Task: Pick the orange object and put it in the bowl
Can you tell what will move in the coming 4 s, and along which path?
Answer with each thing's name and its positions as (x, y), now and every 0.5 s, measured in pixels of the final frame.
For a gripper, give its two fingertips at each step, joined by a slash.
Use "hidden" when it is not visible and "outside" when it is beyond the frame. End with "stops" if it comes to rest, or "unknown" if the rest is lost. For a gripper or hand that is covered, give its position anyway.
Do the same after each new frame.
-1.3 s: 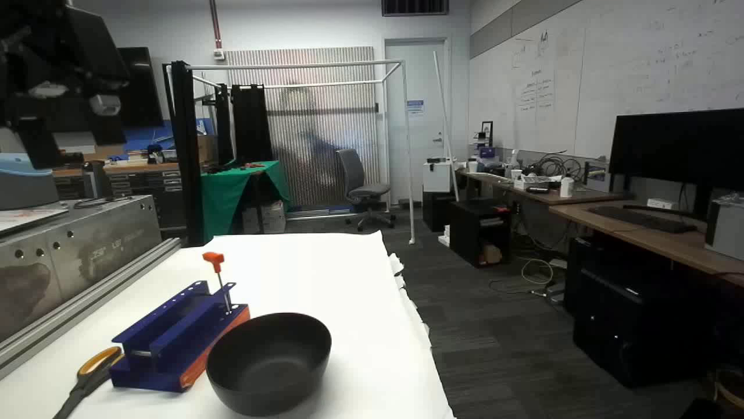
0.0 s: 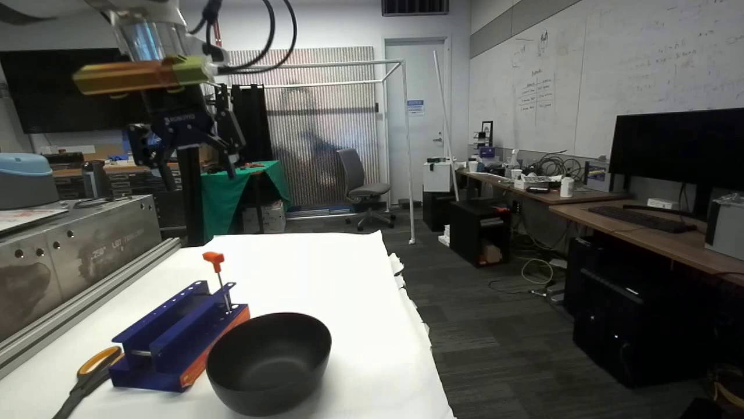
orange T-handle hex key: (219, 278) (219, 278) (219, 278) (219, 278) (220, 278) (216, 251) (237, 218) (247, 276) (243, 324)
gripper: (233, 179)/(177, 190) (243, 219)/(191, 225) (240, 235)/(190, 241) (234, 256)/(185, 262) (222, 267)/(202, 270) (221, 245)/(210, 247) (237, 189)/(225, 192) (251, 246)/(238, 251) (248, 303)/(235, 307)

